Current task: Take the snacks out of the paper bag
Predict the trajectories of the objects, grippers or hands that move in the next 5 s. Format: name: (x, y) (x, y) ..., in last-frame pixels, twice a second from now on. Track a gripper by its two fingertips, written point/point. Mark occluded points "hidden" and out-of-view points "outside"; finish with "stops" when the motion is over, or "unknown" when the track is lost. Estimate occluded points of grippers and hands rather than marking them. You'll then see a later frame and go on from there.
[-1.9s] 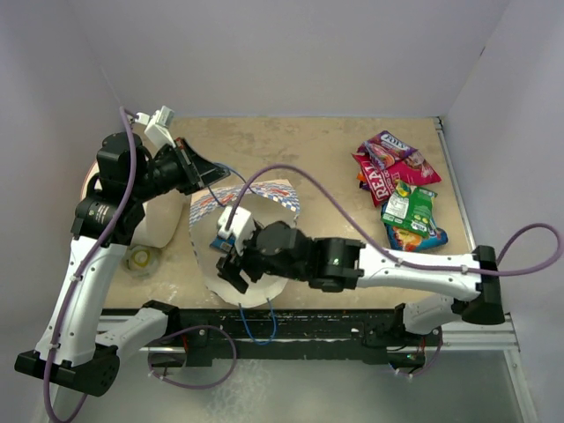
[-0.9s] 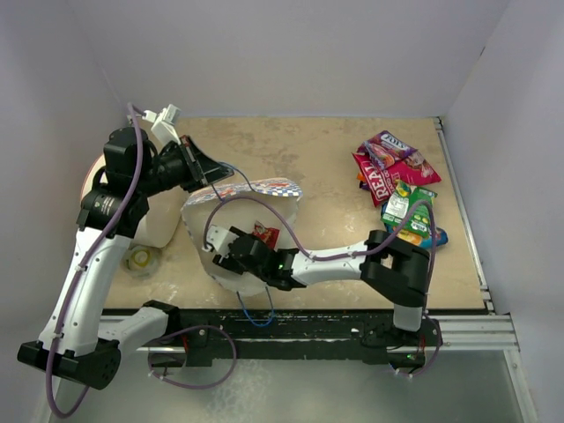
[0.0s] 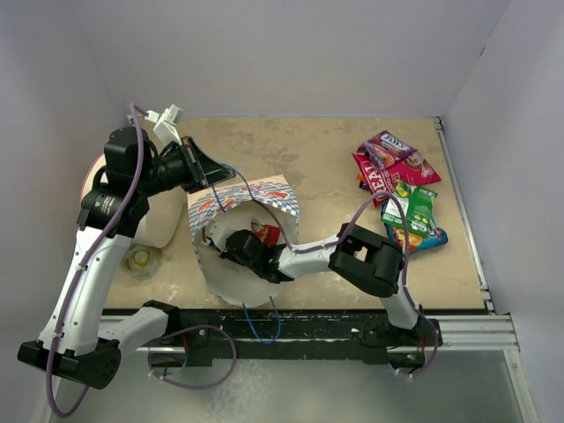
small blue snack packet: hidden (218, 272) (235, 261) (260, 210) hidden hidden (405, 192) (405, 191) stops
robot's left gripper: (234, 172)/(234, 172) (230, 172)/(230, 172) (224, 179)/(224, 179) (223, 180)/(223, 180) (222, 183)/(222, 183) (224, 183)/(224, 183) (226, 183)/(226, 183) (226, 182)/(226, 182) (227, 183)/(227, 183) (228, 186)/(228, 186) (227, 190)/(227, 190)
robot's right gripper: (234, 245)/(236, 241) (232, 254)/(233, 251) (252, 269)/(253, 267) (267, 228)/(268, 226) (313, 158)/(315, 157) (392, 196)/(394, 197) (407, 189)/(408, 190) (402, 184)/(414, 193) (391, 209)/(407, 220) (326, 199)/(348, 204) (268, 199)/(294, 187)

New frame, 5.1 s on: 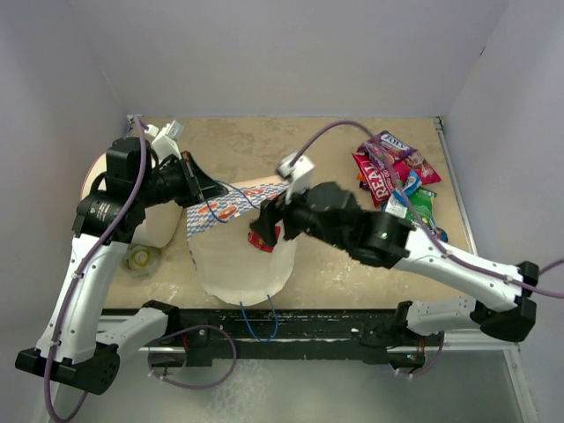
small red snack packet: (264, 235) (264, 235) (264, 235) (264, 233) (264, 229) (265, 228) (267, 228) (268, 228) hidden (269, 221) hidden
robot's left gripper: (227, 190)/(227, 190) (226, 189)/(226, 189) (227, 188)/(227, 188) (231, 186)/(231, 186) (232, 176)/(232, 176) (234, 174)/(234, 174) (233, 177)/(233, 177) (227, 183)/(227, 183) (225, 177)/(225, 177) (236, 164)/(236, 164) (250, 146)/(250, 146)
robot's right gripper: (251, 223)/(275, 205) (232, 284)/(245, 253) (243, 271)/(249, 252) (237, 246)/(246, 231) (247, 248)/(261, 230) (242, 232)/(258, 217) (250, 227)/(255, 223) (252, 234)/(255, 231) (248, 271)/(250, 268) (252, 251)/(254, 248) (303, 167)/(307, 166)

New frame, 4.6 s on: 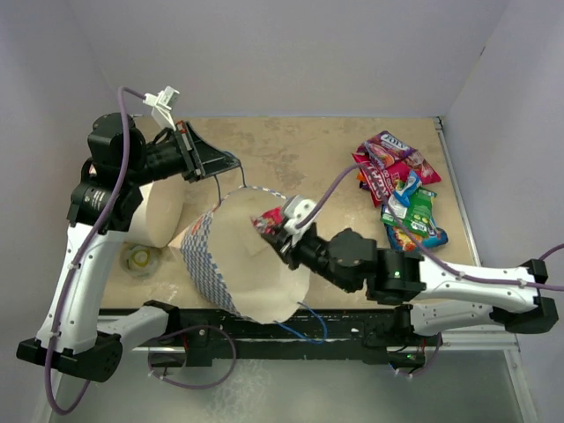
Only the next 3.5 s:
checkered paper bag: (243, 254) (243, 235) (242, 216) (234, 207) stops
small red snack packet: (269, 221) hidden hidden hidden hidden hidden (379, 202) (359, 221)
robot's left gripper: (239, 160)/(239, 160) (252, 144)/(252, 144) (219, 165)/(219, 165) (189, 173)/(192, 171) (162, 176)/(190, 164) (150, 170)/(184, 161) (149, 167)/(185, 173) (165, 197)/(194, 206)
robot's right gripper: (262, 231)/(264, 228) (321, 152)/(325, 152) (370, 140)/(374, 140) (405, 156)/(408, 157) (395, 164)/(398, 165) (387, 166)/(406, 169) (386, 154)/(421, 160) (403, 193)/(429, 205)

